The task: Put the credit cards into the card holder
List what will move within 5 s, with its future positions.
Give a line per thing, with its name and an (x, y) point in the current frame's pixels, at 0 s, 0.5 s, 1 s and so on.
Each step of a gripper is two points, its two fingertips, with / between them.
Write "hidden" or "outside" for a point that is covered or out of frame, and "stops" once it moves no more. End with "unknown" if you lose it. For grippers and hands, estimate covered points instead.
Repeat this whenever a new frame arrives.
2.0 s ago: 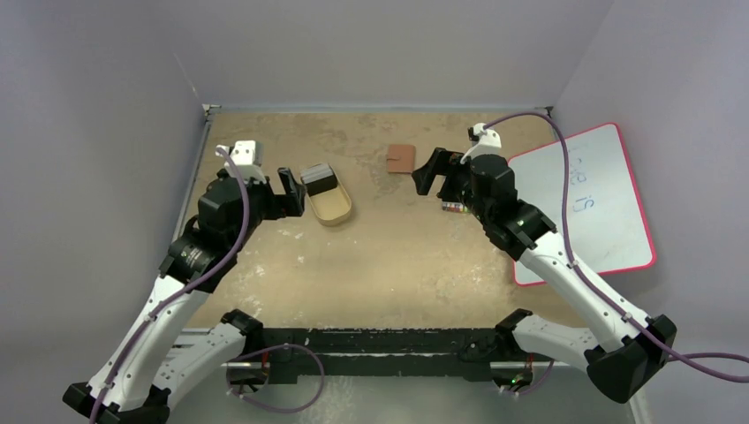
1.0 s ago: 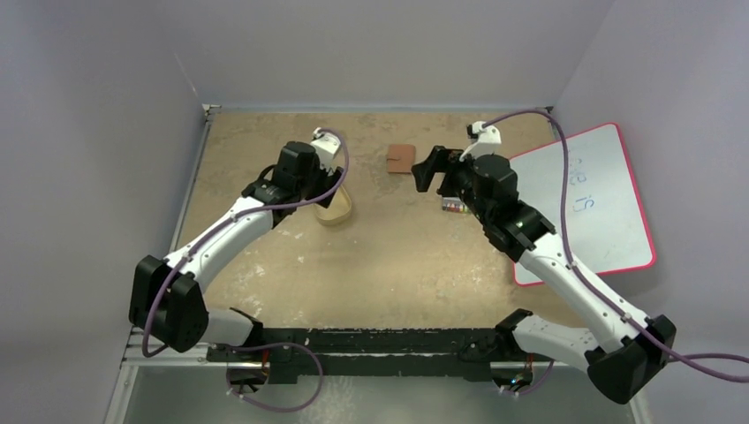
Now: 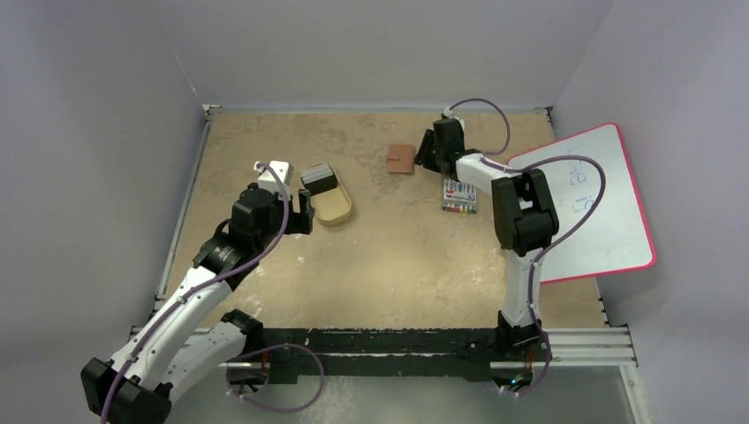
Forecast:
brown leather card holder: (400, 158) (401, 159) (402, 177) (395, 205) (382, 212) (380, 215) (380, 216) (374, 228) (368, 253) (371, 249) (373, 246)
robot's left gripper: (283, 205)/(313, 209) (283, 206)/(313, 210) (294, 211)/(317, 213) (339, 209)/(354, 208) (361, 212)/(378, 211) (365, 213)/(378, 212) (364, 218)/(368, 218) (364, 223)/(365, 223) (365, 240)/(365, 240) (367, 234)/(368, 234) (364, 232)/(366, 232)
robot's right gripper: (415, 159)/(427, 163) (409, 161)/(415, 163) (418, 178)/(418, 178) (400, 208)/(400, 208) (390, 209)/(390, 209) (389, 214)/(389, 214) (389, 212)/(389, 212) (392, 225)/(392, 225) (390, 238)/(406, 239) (375, 251)/(392, 248) (376, 246)/(389, 244)

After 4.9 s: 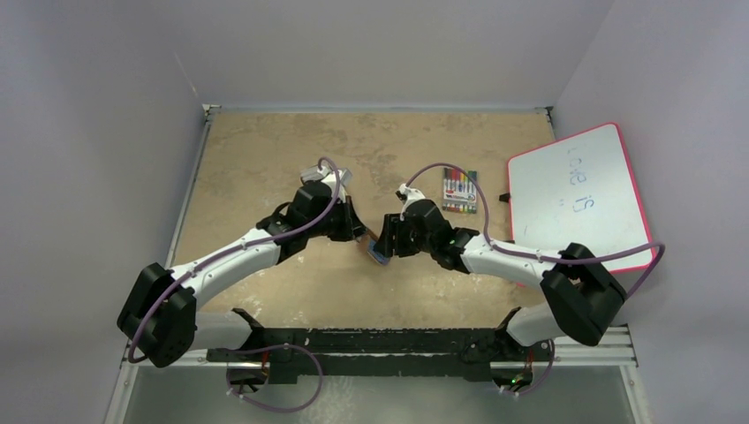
brown leather card holder: (373, 246) (370, 247) (373, 263) (386, 258) (381, 257) (378, 258) (380, 261) (382, 265) (385, 264) (387, 257) (387, 257)
robot's left gripper: (367, 231)/(368, 231) (354, 237)/(355, 237) (333, 249)/(336, 250) (340, 247)/(352, 247) (356, 239)/(371, 238) (347, 248)/(362, 247) (343, 255)/(355, 254) (345, 259)/(359, 258) (360, 257)/(364, 257) (367, 247)/(368, 247) (369, 244)/(370, 244)
robot's right gripper: (375, 247)/(389, 245) (386, 246)/(388, 246) (399, 262)/(399, 262) (402, 265)/(402, 265) (400, 256)/(400, 256) (401, 259)/(401, 259) (404, 263)/(404, 263) (407, 271)/(407, 271) (407, 270)/(408, 271) (388, 254)/(394, 254) (377, 259)/(383, 259)

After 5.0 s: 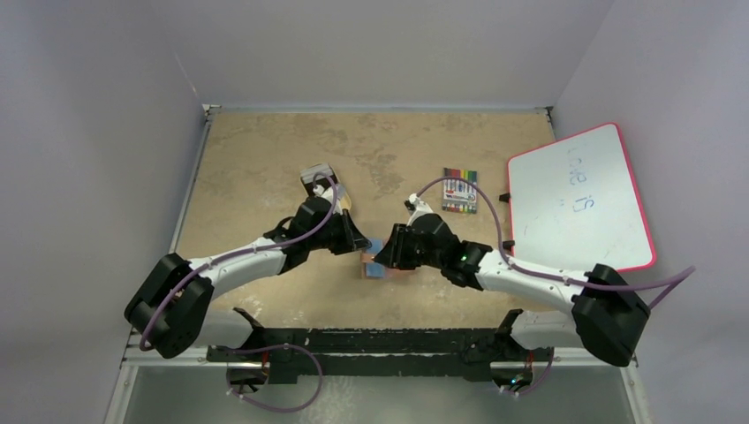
robot's left gripper: (369, 244)/(370, 244) (369, 247)/(370, 247) (366, 256)/(367, 256) (358, 248)/(365, 246) (312, 193)/(327, 191) (306, 174)/(328, 181) (306, 166)/(324, 184) (308, 167)/(323, 188) (308, 165)/(321, 184) (309, 166)/(320, 181) (313, 170)/(318, 177)

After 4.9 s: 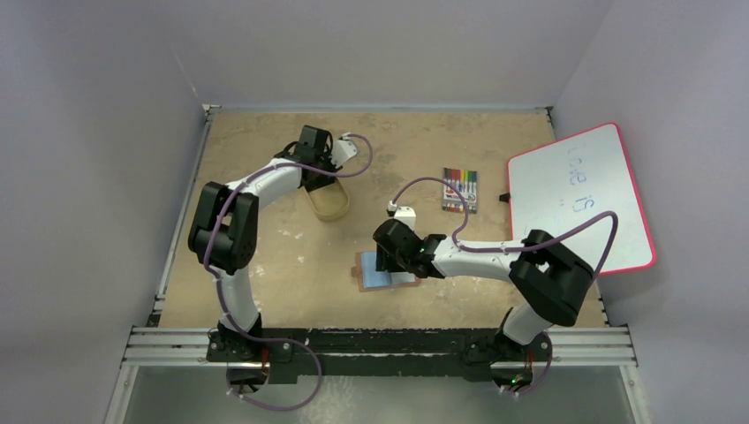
black credit card: (321, 183) (332, 186) (343, 189) (353, 200) (363, 218) (373, 236) (385, 250) (392, 259) (394, 264) stops
robot's left gripper: (312, 170)/(318, 178) (319, 169)/(320, 170) (336, 163)/(337, 163) (351, 213)/(351, 212) (361, 231)/(362, 230) (367, 242)/(369, 238) (345, 256)/(357, 252) (349, 264)/(359, 263) (352, 265)/(353, 265) stops
robot's right gripper: (378, 262)/(393, 262) (377, 264)/(392, 263) (377, 258)/(389, 258) (381, 248)/(390, 249) (376, 240)/(382, 241) (380, 240)/(380, 240) (392, 253)/(392, 253) (398, 262)/(398, 262) stops

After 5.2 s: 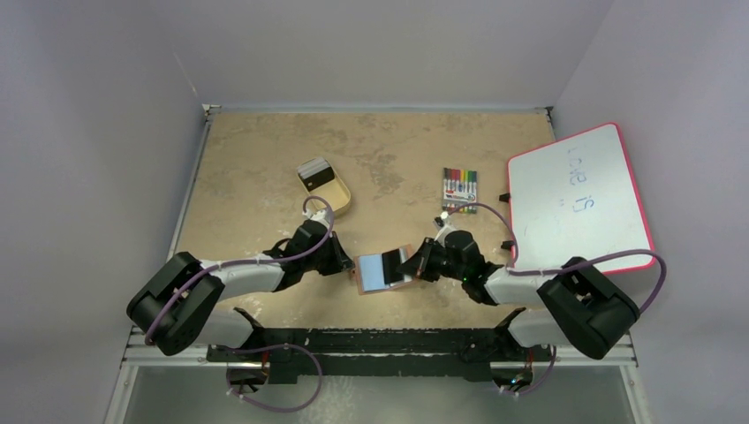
black credit card: (392, 266) (392, 266) (391, 267) (391, 267) (392, 269) (389, 269) (387, 269) (385, 269) (382, 269) stops
robot's right gripper: (397, 268)/(397, 268) (398, 270)/(398, 270) (395, 269)/(395, 269) (397, 270)/(397, 270) (399, 272)/(399, 272) (395, 271)/(395, 271) (391, 271)/(394, 272) (393, 267)/(399, 268) (383, 270)/(389, 271) stops

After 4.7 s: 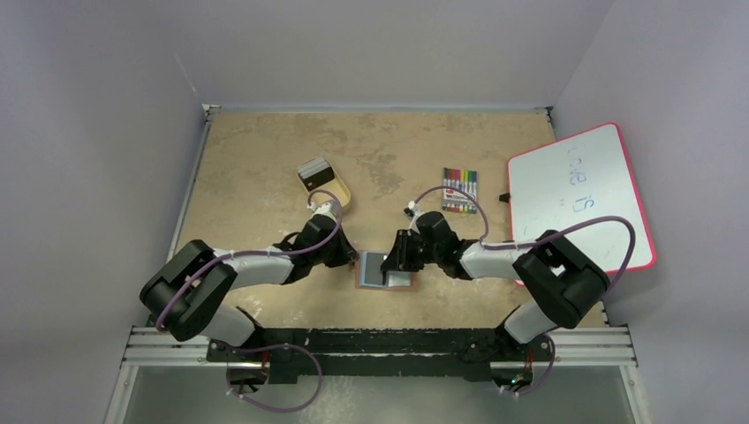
robot's left gripper: (357, 255)/(358, 254) (346, 252)/(353, 251) (356, 249)/(366, 247) (360, 256)/(370, 253) (368, 249)/(377, 246) (366, 255)/(376, 251) (364, 256)/(374, 253) (365, 257)/(376, 253) (368, 256)/(377, 252) (370, 252)/(379, 247) (378, 253)/(386, 248)

